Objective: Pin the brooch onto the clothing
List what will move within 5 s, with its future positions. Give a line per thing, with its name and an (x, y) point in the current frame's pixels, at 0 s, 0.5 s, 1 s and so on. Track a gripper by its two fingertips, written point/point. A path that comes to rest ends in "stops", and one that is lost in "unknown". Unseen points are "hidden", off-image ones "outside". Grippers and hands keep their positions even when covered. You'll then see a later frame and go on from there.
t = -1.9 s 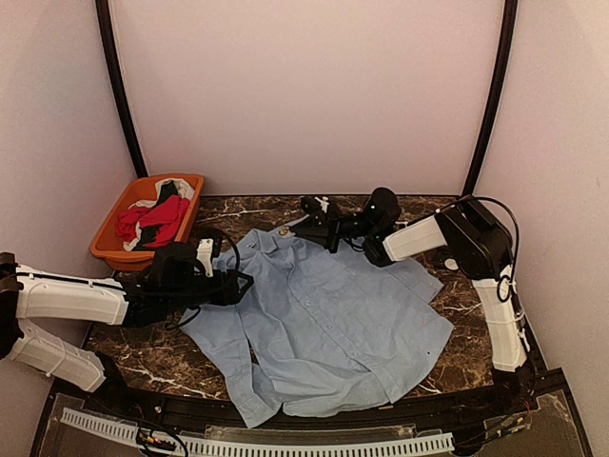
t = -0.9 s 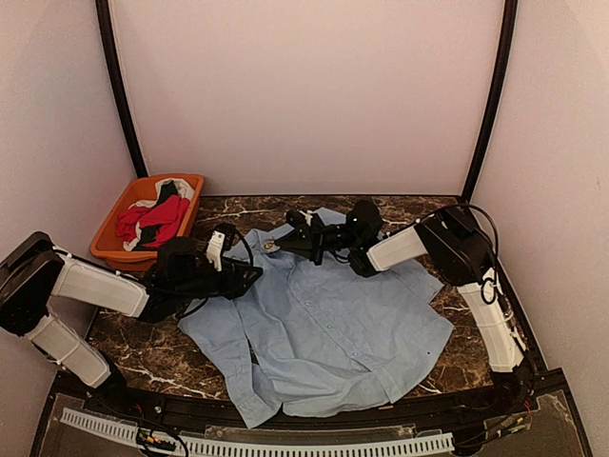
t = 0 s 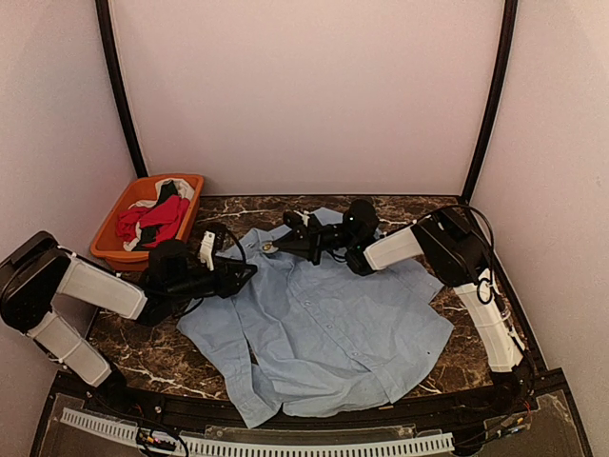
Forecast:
robot's left gripper: (246, 264)/(256, 268) (248, 267)/(259, 271) (242, 261)/(253, 265) (259, 267)/(265, 270) (261, 266)/(262, 266) (262, 264)/(262, 264) (262, 262)/(263, 262) (262, 261)/(263, 261) (262, 261)/(262, 261) (262, 261)/(262, 261) (260, 266)/(260, 266)
robot's right gripper: (274, 246)/(274, 247) (274, 246)/(274, 246) (274, 247)/(274, 248) (274, 247)/(274, 248) (274, 254)/(274, 254) (273, 256)/(273, 256) (270, 250)/(270, 250) (270, 252)/(270, 252) (268, 251)/(268, 251) (268, 251)/(268, 251) (267, 256)/(266, 256)

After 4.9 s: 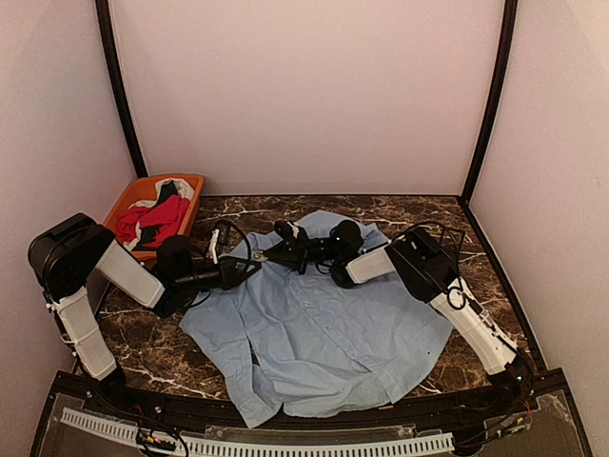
round brooch: (259, 255) (259, 254) (259, 253) (258, 250) (254, 239) (252, 228) (251, 227) (250, 227) (252, 228) stops
robot's left gripper: (260, 265)/(260, 265) (258, 267)/(259, 266) (256, 260)/(260, 258) (238, 229)/(248, 229) (235, 242)/(247, 238) (237, 232)/(248, 228) (244, 230)/(248, 224) (245, 225)/(248, 220) (246, 229)/(249, 225) stops
robot's right gripper: (267, 255)/(266, 256) (265, 258)/(265, 258) (263, 253)/(263, 254) (266, 251)/(266, 251) (260, 236)/(260, 236) (256, 225)/(256, 225) (256, 225)/(256, 225) (256, 224)/(256, 224) (256, 225)/(256, 226) (256, 226)/(256, 227) (259, 227)/(257, 233)

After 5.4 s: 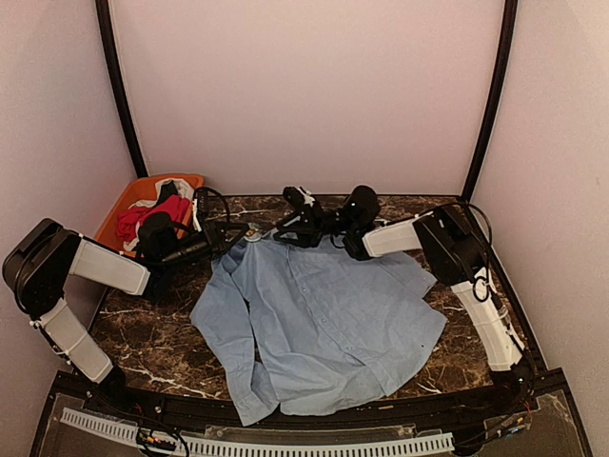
light blue shirt: (317, 315) (314, 314) (310, 314) (307, 314) (306, 314) (306, 314) (304, 314) stops
robot's left gripper: (247, 228)/(248, 227) (237, 229)/(238, 229) (227, 233)/(228, 232) (224, 229)/(225, 228) (223, 228)/(224, 227) (221, 226)/(222, 226) (220, 226)/(220, 225) (217, 224)/(218, 223) (215, 223)/(216, 222) (214, 223)/(216, 220) (206, 222)/(212, 209)
robot's right gripper: (279, 228)/(276, 237) (275, 207)/(282, 205) (246, 274)/(254, 252) (231, 249)/(241, 227) (224, 249)/(231, 232) (225, 247)/(231, 232) (225, 236)/(231, 225) (225, 236)/(231, 225) (226, 234)/(227, 233) (225, 233)/(226, 232) (235, 231)/(235, 230)

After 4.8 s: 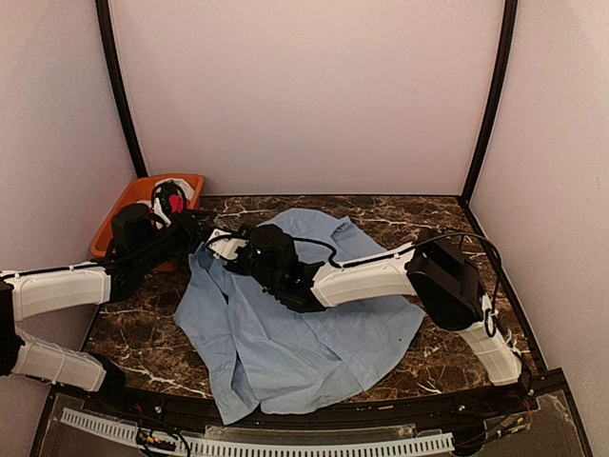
light blue shirt: (299, 312) (304, 314) (308, 316) stops
robot's left gripper: (210, 224)/(215, 214) (192, 213)/(199, 198) (209, 223)/(218, 214) (232, 227)/(235, 222) (231, 215)/(233, 216) (239, 218)/(241, 221) (230, 209)/(233, 211) (234, 216)/(238, 216) (248, 229)/(249, 228) (247, 224)/(248, 224) (247, 222)/(247, 223)
robot's right gripper: (228, 230)/(228, 229) (255, 221)/(255, 221) (268, 220)/(268, 220) (276, 214)/(276, 214) (273, 220)/(273, 220) (269, 224)/(269, 224) (268, 221)/(268, 221) (268, 221)/(268, 221) (270, 212)/(269, 212) (271, 217)/(271, 217) (272, 218)/(272, 218)

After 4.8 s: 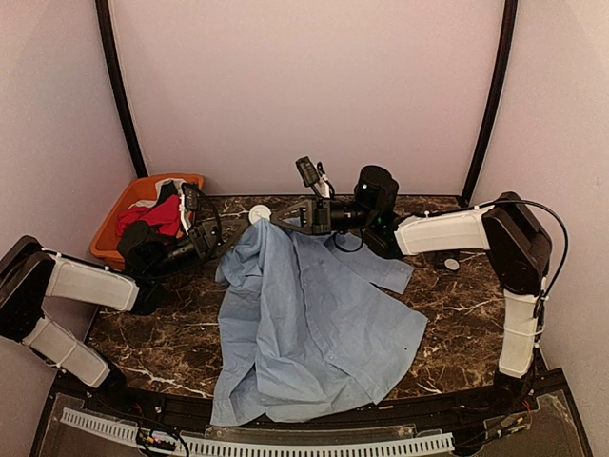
round brooch: (260, 214) (260, 215) (260, 217) (262, 222) (265, 228) (267, 238) (265, 249) (263, 253) (263, 249) (265, 239) (266, 233)
robot's left gripper: (246, 222)/(246, 223) (252, 224)/(252, 224) (254, 222)/(254, 222) (256, 225)/(256, 225) (259, 232)/(259, 232) (261, 242)/(261, 242) (261, 252)/(261, 253) (255, 253)/(254, 254) (256, 252)/(255, 254) (262, 239)/(262, 240) (260, 236)/(260, 237)
robot's right gripper: (272, 218)/(272, 218) (272, 219)/(272, 219) (272, 220)/(272, 220) (272, 225)/(272, 225) (273, 230)/(272, 227) (272, 228)/(272, 222) (288, 228)/(285, 214) (300, 248)/(303, 223) (294, 255)/(298, 228) (272, 248)/(276, 229) (267, 246)/(273, 232)

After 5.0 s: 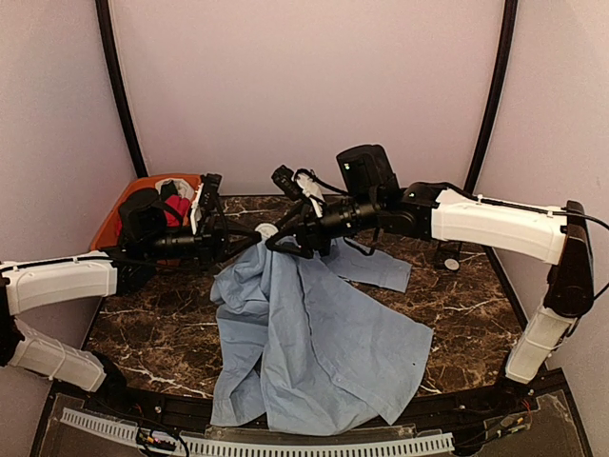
robot's left gripper: (260, 235)/(260, 236) (260, 239)/(260, 239) (260, 239)/(260, 239) (261, 238)/(261, 239) (260, 236)/(260, 237) (260, 235)/(260, 236) (259, 236)/(259, 237) (259, 237)/(259, 238) (259, 237)/(259, 238) (260, 235)/(260, 237) (213, 195)/(230, 203)
robot's right gripper: (267, 246)/(273, 232) (266, 244)/(272, 231) (266, 242)/(270, 233) (267, 239)/(270, 233) (268, 235)/(272, 230) (269, 233)/(272, 230) (269, 239)/(278, 229) (278, 232)/(283, 220) (275, 237)/(277, 227) (271, 232)/(271, 232) (279, 267)/(279, 266)

